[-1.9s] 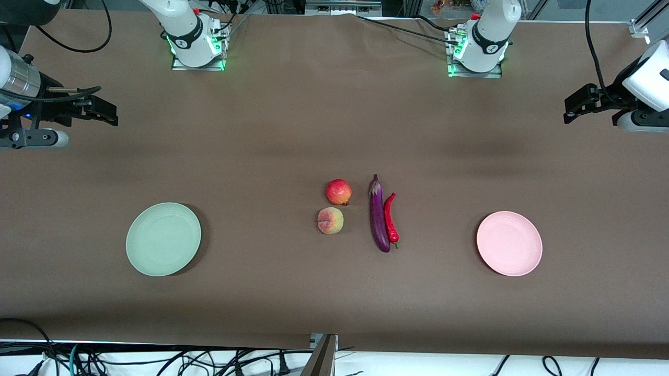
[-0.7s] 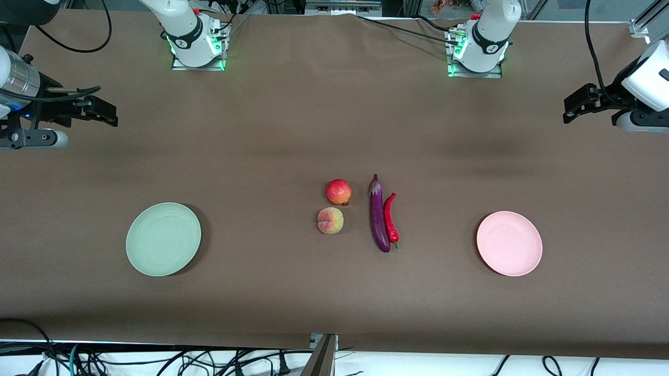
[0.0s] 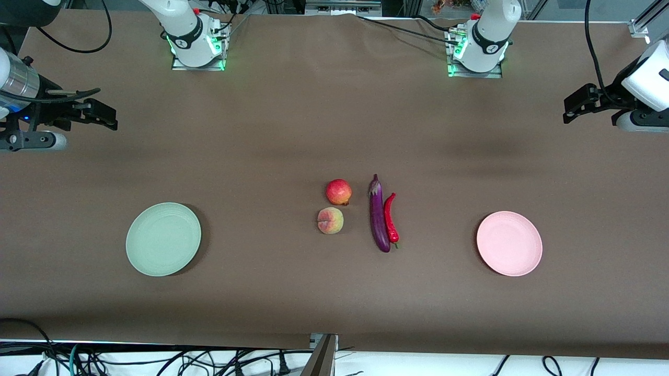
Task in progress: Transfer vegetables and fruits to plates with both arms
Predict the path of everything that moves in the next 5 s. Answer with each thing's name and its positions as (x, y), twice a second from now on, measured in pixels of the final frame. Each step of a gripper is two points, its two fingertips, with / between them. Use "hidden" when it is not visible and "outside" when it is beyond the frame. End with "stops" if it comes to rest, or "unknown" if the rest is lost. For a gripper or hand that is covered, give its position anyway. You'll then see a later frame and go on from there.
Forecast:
robot's left gripper: (565, 119)/(610, 121) (565, 119)/(610, 121) (565, 119)/(610, 121) (565, 119)/(610, 121) (561, 119)/(605, 121) (562, 119)/(606, 121) (562, 119)/(607, 121) (567, 119)/(612, 120) (567, 119)/(612, 120) (560, 122)/(604, 125) (534, 137)/(573, 141)
robot's right gripper: (71, 127)/(114, 126) (88, 132)/(130, 130) (107, 144)/(147, 141) (155, 162)/(191, 160) (231, 170)/(264, 174) (296, 177)/(326, 184) (319, 182)/(347, 188) (325, 187)/(352, 191) (327, 187)/(353, 190) (330, 187)/(352, 189) (327, 188)/(335, 189)

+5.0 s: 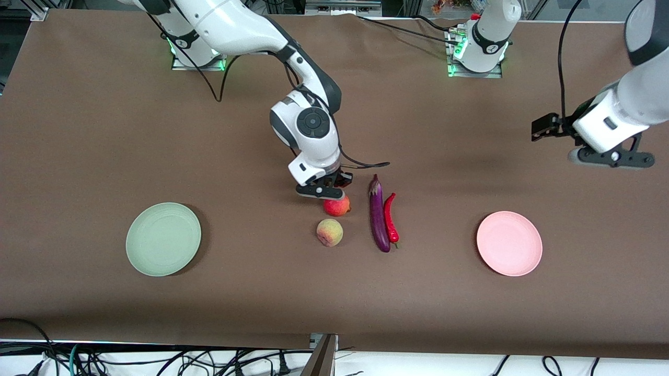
red pomegranate: (337, 204) (332, 200) (334, 200) (334, 200) (335, 201) (336, 201) (335, 201) (332, 203) (276, 207) (194, 221) (145, 236)
yellow-pink peach: (329, 232) (322, 223) (321, 223) (321, 222) (321, 222) (321, 222) (321, 222) (320, 223) (322, 217) (326, 207) (328, 203)
red chili pepper: (390, 220) (390, 220) (390, 220) (390, 220) (388, 220) (390, 220) (394, 220) (401, 221) (456, 221) (499, 221) (510, 230)
robot's left gripper: (534, 137)/(574, 141) (515, 152)/(552, 157) (444, 197)/(474, 196) (394, 208)/(420, 203) (385, 209)/(409, 202) (379, 214)/(403, 206) (386, 214)/(395, 211) (394, 219)/(399, 218) (439, 212)/(445, 212) (504, 207)/(510, 208) (505, 223)/(511, 224)
robot's right gripper: (327, 188)/(335, 189) (311, 191)/(330, 194) (316, 197)/(343, 201) (324, 193)/(350, 196) (324, 195)/(350, 197) (321, 200)/(347, 203) (323, 203)/(347, 206) (320, 204)/(344, 207) (266, 204)/(292, 205) (176, 227)/(203, 222) (125, 243)/(151, 235)

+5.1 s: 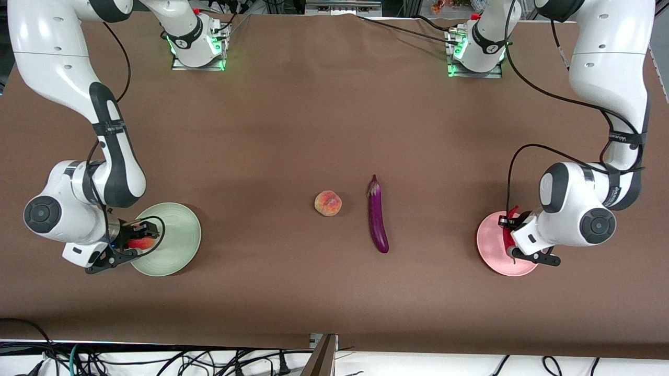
yellow-pink peach: (327, 203) (326, 205) (326, 205) (326, 205) (326, 205) (327, 207) (327, 208) (325, 210) (314, 214) (228, 227) (176, 233)
purple eggplant: (376, 215) (376, 215) (376, 215) (376, 215) (377, 215) (378, 216) (380, 216) (399, 221) (436, 230) (480, 239) (495, 244)
robot's left gripper: (503, 224)/(508, 226) (507, 231)/(512, 233) (499, 235)/(514, 239) (477, 227)/(505, 233) (419, 216)/(447, 214) (378, 207)/(401, 202) (367, 206)/(385, 201) (381, 210)/(391, 208) (431, 215)/(441, 215) (485, 223)/(495, 226) (495, 231)/(505, 234)
robot's right gripper: (127, 245)/(152, 236) (125, 248)/(153, 238) (147, 246)/(178, 234) (236, 229)/(267, 228) (295, 222)/(324, 224) (309, 217)/(336, 218) (309, 214)/(336, 215) (314, 208)/(339, 208) (302, 214)/(328, 215) (203, 230)/(231, 226) (159, 237)/(186, 232)

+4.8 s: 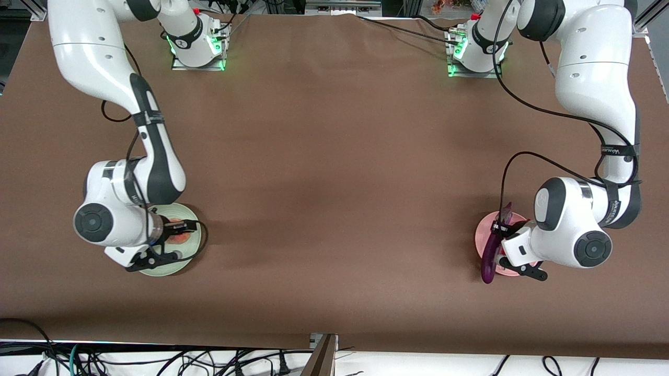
robot's left gripper: (493, 229)/(503, 232) (500, 233)/(509, 237) (498, 232)/(514, 239) (493, 227)/(519, 238) (495, 226)/(522, 238) (524, 219)/(556, 232) (560, 164)/(602, 175) (555, 114)/(599, 117) (543, 127)/(585, 128) (549, 131)/(592, 132) (562, 137)/(605, 137)
robot's right gripper: (163, 235)/(191, 229) (163, 240)/(189, 235) (159, 243)/(188, 237) (122, 208)/(157, 202) (93, 165)/(133, 156) (58, 138)/(101, 131) (63, 124)/(107, 117) stops

